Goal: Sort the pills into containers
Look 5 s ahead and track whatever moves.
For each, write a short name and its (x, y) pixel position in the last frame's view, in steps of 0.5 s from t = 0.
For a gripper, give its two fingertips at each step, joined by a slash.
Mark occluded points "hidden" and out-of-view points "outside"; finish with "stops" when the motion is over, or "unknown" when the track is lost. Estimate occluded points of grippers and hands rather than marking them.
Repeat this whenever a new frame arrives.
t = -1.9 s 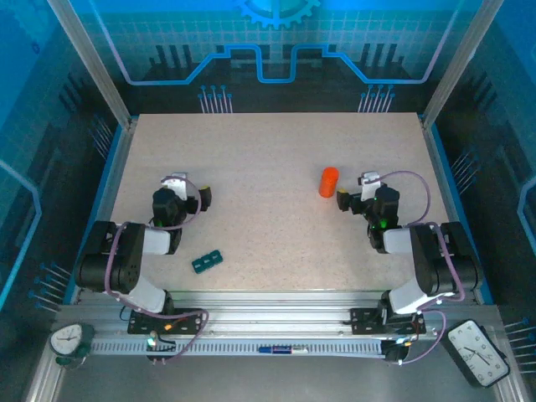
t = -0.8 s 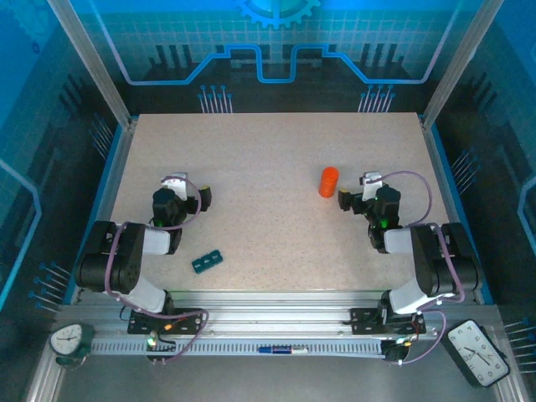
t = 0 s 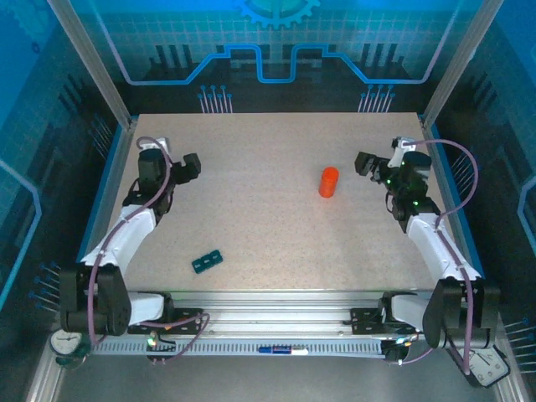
teal pill organizer: (207, 261) (207, 261) (207, 261) (209, 261) (224, 256) (254, 252) (271, 250) (271, 250) (271, 250) (271, 250) (272, 245)
robot's left gripper: (164, 167)/(192, 159) (180, 222)/(206, 209) (181, 262)/(207, 245) (193, 264)/(219, 248) (208, 257)/(234, 243) (239, 247)/(265, 237) (260, 234)/(287, 227) (223, 204)/(247, 192) (206, 204)/(229, 189) stops
robot's right gripper: (362, 154)/(390, 160) (325, 181)/(351, 182) (323, 186)/(349, 187) (324, 186)/(351, 187) (327, 185)/(354, 186) (336, 184)/(363, 187) (331, 196)/(355, 198) (288, 242)/(305, 231) (273, 261)/(285, 243) (271, 260)/(280, 245) (272, 255)/(277, 246)

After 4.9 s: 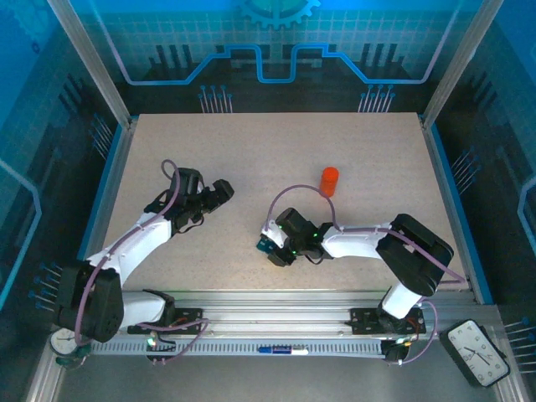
teal pill organizer: (271, 250) (279, 229) (276, 206) (276, 206) (277, 206) (277, 205) (278, 205) (277, 207) (279, 220) (271, 234) (268, 232)
robot's left gripper: (207, 207)/(229, 192) (220, 202)/(236, 185) (249, 202)/(263, 185) (259, 200)/(272, 183) (263, 199)/(276, 183) (266, 201)/(278, 184) (268, 199)/(281, 182) (276, 190)/(287, 173) (242, 189)/(254, 171) (234, 198)/(250, 182) (235, 201)/(252, 184)
robot's right gripper: (272, 256)/(278, 247) (277, 236)/(285, 229) (274, 212)/(282, 208) (274, 212)/(282, 208) (274, 212)/(282, 209) (274, 213)/(282, 209) (274, 212)/(283, 208) (275, 215)/(283, 212) (277, 228)/(285, 224) (270, 242)/(277, 235) (268, 240)/(275, 233)

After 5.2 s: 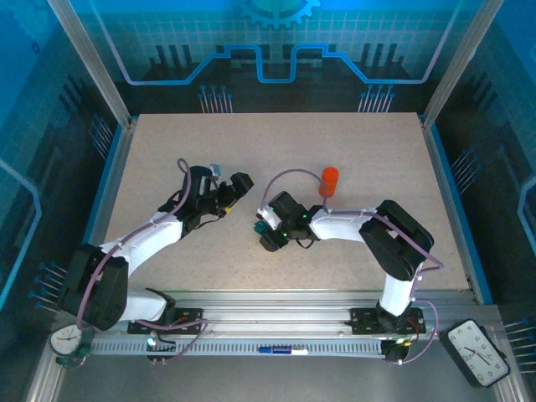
robot's left gripper: (235, 201)/(252, 184) (236, 202)/(252, 186) (235, 203)/(252, 187) (235, 207)/(257, 197) (232, 219)/(258, 217) (234, 227)/(261, 232) (239, 229)/(265, 238) (240, 224)/(266, 233) (236, 212)/(262, 217) (234, 210)/(261, 214) (240, 208)/(266, 209)
robot's right gripper: (266, 242)/(276, 232) (270, 242)/(284, 230) (291, 234)/(307, 226) (285, 224)/(301, 218) (282, 222)/(298, 218) (280, 223)/(296, 218) (279, 222)/(295, 218) stops

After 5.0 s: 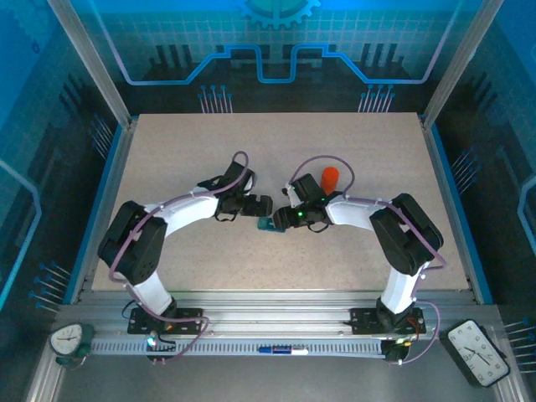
orange pill bottle: (328, 182) (328, 182) (328, 182) hidden (328, 182) (328, 182) (327, 183) (327, 181) (318, 168) (299, 159) (286, 162)
robot's left gripper: (240, 208)/(266, 209) (247, 218)/(271, 216) (251, 218)/(275, 215) (250, 213)/(274, 210) (236, 196)/(262, 194) (221, 189)/(248, 185) (222, 189)/(248, 185) (224, 186)/(250, 184) (243, 170)/(267, 179) (265, 164)/(283, 183) (270, 161)/(285, 180)
robot's right gripper: (277, 222)/(291, 219) (281, 227)/(295, 224) (284, 231)/(299, 228) (288, 207)/(304, 205) (315, 165)/(338, 165) (317, 174)/(340, 173) (320, 179)/(336, 178) (321, 178)/(334, 177) (314, 163)/(328, 163) (299, 150)/(311, 150) (290, 157)/(299, 159)

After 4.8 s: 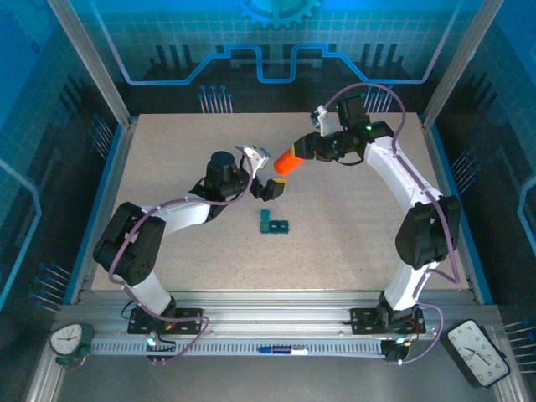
orange pill bottle: (290, 160) (280, 166) (279, 168) (279, 163) (278, 161) (279, 164) (278, 161) (278, 159) (280, 163) stops
robot's left gripper: (268, 162)/(285, 181) (272, 164)/(285, 180) (276, 172)/(284, 183) (274, 170)/(282, 180) (270, 167)/(280, 177) (273, 170)/(282, 180) (273, 171)/(282, 180) (273, 166)/(282, 174) (275, 168)/(285, 179) stops
robot's right gripper: (293, 153)/(303, 155) (284, 161)/(292, 163) (282, 163)/(291, 165) (295, 154)/(306, 161) (298, 148)/(312, 159) (282, 147)/(296, 157) (282, 151)/(289, 153) (290, 146)/(300, 151) (290, 143)/(303, 154) (288, 150)/(295, 155) (288, 145)/(294, 147)

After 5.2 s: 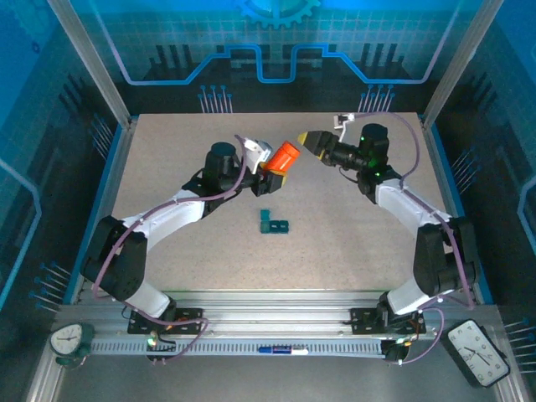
orange pill bottle: (281, 159) (284, 162) (286, 163) (285, 167) (285, 169) (285, 167) (287, 169) (285, 168) (287, 169) (289, 170) (291, 172)
robot's left gripper: (276, 166)/(285, 176) (274, 166)/(284, 177) (275, 168)/(285, 179) (275, 169)/(285, 181) (279, 173)/(287, 184) (276, 170)/(285, 182) (277, 171)/(286, 183) (276, 170)/(286, 182) (277, 170)/(287, 182) (279, 172)/(288, 185) (280, 174)/(289, 187)
robot's right gripper: (299, 139)/(306, 145) (306, 145)/(318, 161) (290, 143)/(303, 156) (290, 150)/(296, 156) (290, 150)/(295, 153) (304, 135)/(315, 148) (291, 151)/(305, 164) (294, 153)/(301, 159) (297, 147)/(307, 153) (300, 144)/(312, 159) (293, 152)/(303, 163)

